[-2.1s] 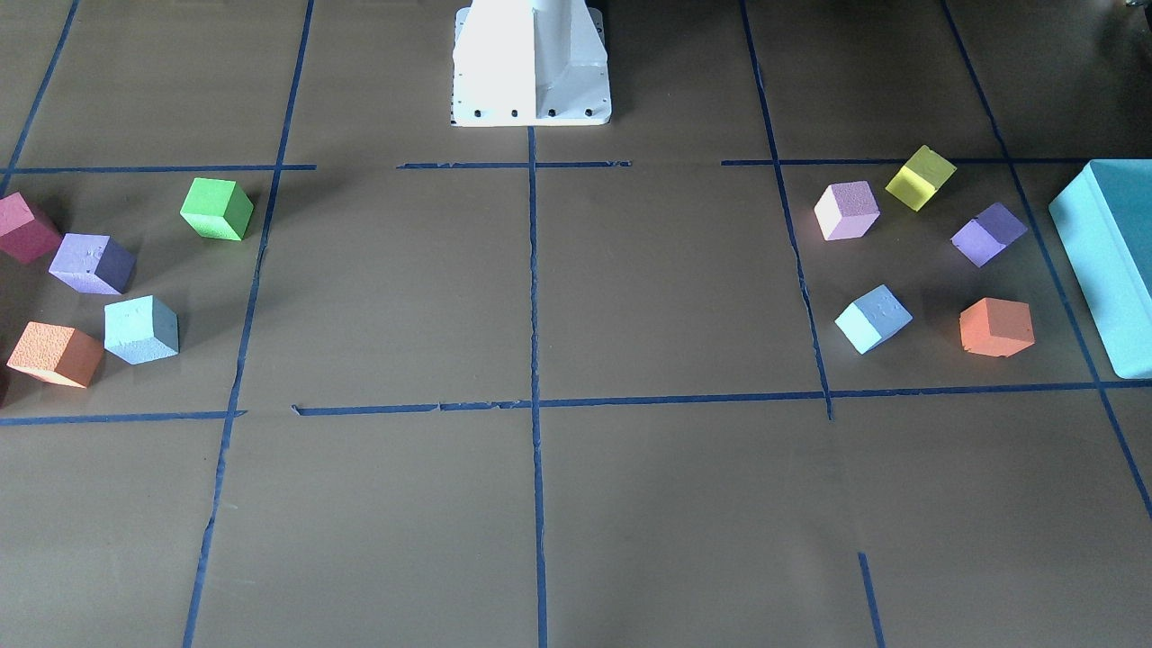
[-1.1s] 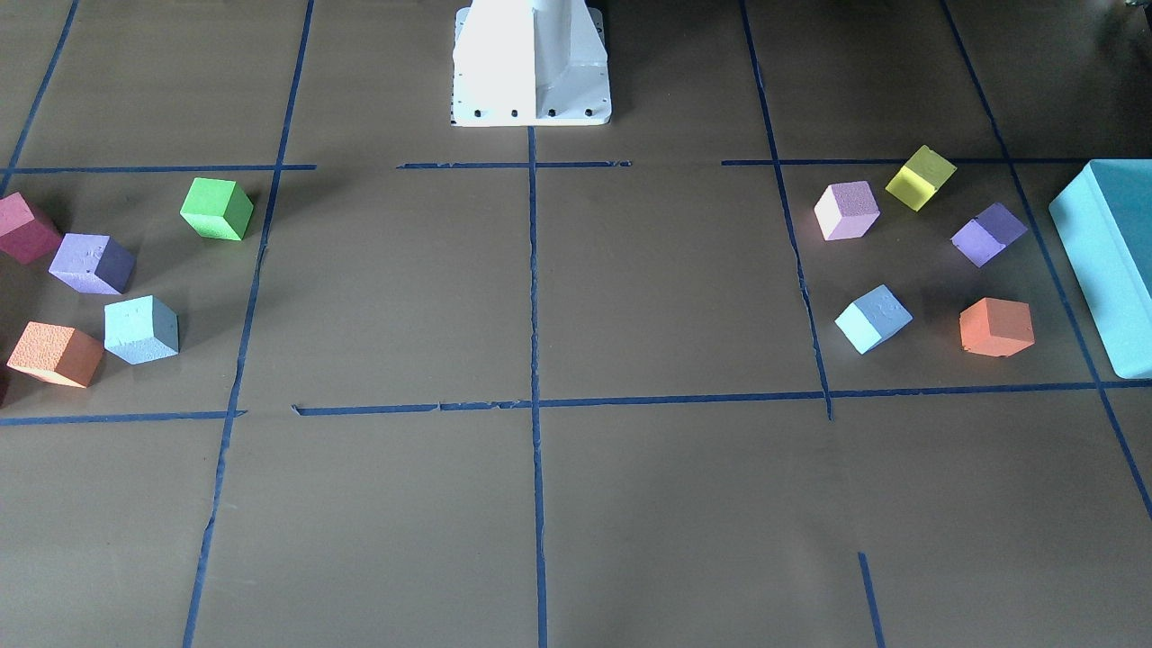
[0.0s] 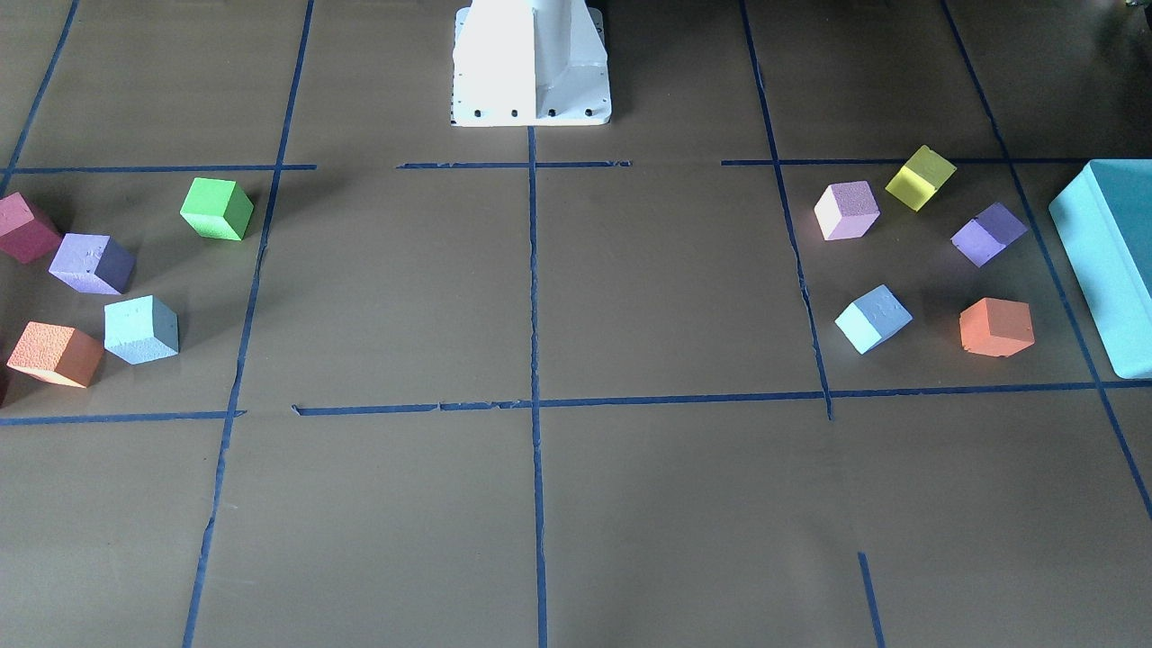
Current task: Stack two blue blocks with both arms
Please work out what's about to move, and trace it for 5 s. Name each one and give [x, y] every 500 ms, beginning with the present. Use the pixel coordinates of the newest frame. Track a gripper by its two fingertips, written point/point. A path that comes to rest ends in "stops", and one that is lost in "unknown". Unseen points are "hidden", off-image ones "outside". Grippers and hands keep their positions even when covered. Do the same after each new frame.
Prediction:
light blue block: [140, 329] [140, 329] [140, 329] [140, 329] [140, 329] [140, 329] [140, 329] [140, 329] [136, 329] [132, 328] [239, 306]
robot's right gripper: outside outside outside [89, 310]/[10, 318] [140, 318]/[66, 327] [160, 320]/[88, 330] [167, 320]/[96, 330] [169, 322]/[98, 331] [172, 326]/[103, 334] [155, 329]/[112, 334] [212, 294]/[165, 297]

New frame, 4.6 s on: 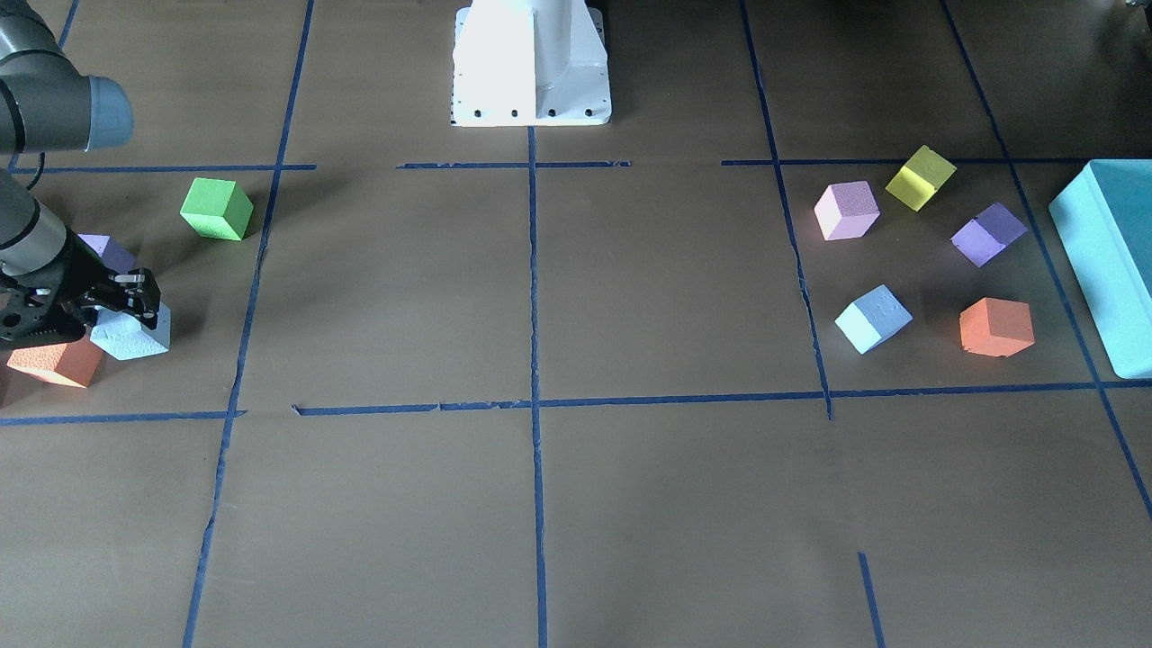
light blue block: [131, 328] [267, 300] [382, 297] [483, 309] [527, 313] [534, 313] stops
robot's left gripper: outside outside outside outside outside outside outside outside outside outside/[1097, 189] [1040, 215]/[971, 226]
robot's right gripper: [152, 324]/[110, 329] [250, 289]/[204, 291] [459, 307]/[418, 306] [528, 320]/[490, 318] [550, 321]/[514, 317] [553, 320]/[516, 316] [579, 313]/[515, 306] [574, 276]/[503, 266] [503, 231]/[420, 222] [305, 246]/[211, 244] [98, 263]/outside

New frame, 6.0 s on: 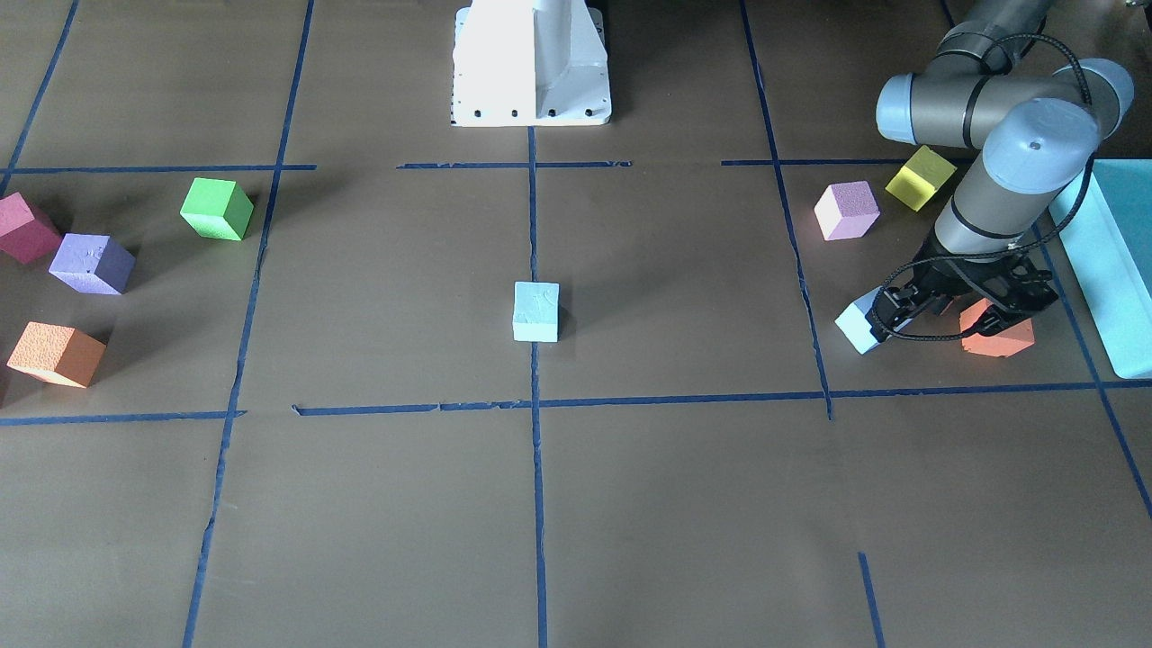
light blue block: [873, 319] [873, 319] [873, 319] [872, 319] [870, 314] [856, 266] [800, 244] [686, 260] [572, 276] [534, 282] [529, 285]
robot's left gripper: [933, 314]/[879, 338] [912, 310]/[860, 334] [904, 307]/[852, 332] [901, 310]/[851, 334] [884, 311]/[850, 327] [871, 271]/[839, 284] [837, 226]/[797, 234] [701, 253]/[659, 257] [591, 271]/[551, 271] [549, 282]/[511, 282] [550, 283]/[513, 282]

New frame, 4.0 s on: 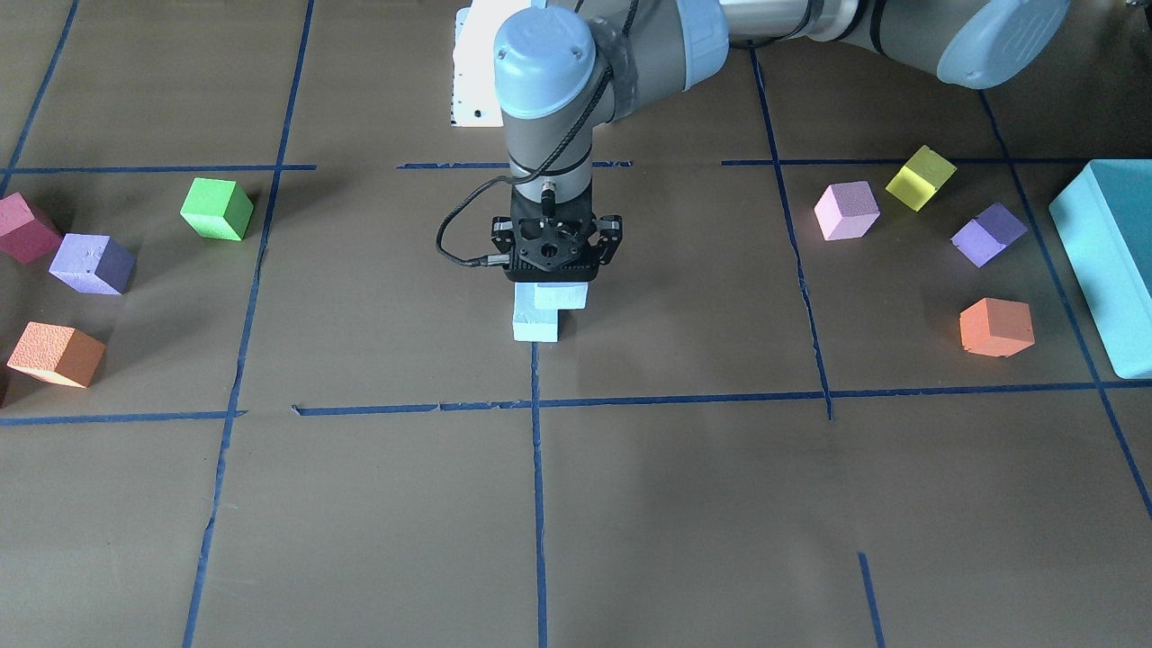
light blue block: [562, 277] [531, 282] [530, 285] stops
robot's left gripper: [584, 274]/[544, 274] [548, 282]/[510, 281] [550, 283]/[513, 283] [551, 289]/[515, 288] [556, 293]/[518, 293] [569, 292]/[504, 291] [575, 275]/[505, 274] [636, 210]/[558, 209] [844, 211]/[761, 205] [1097, 214]/[1011, 208] outside

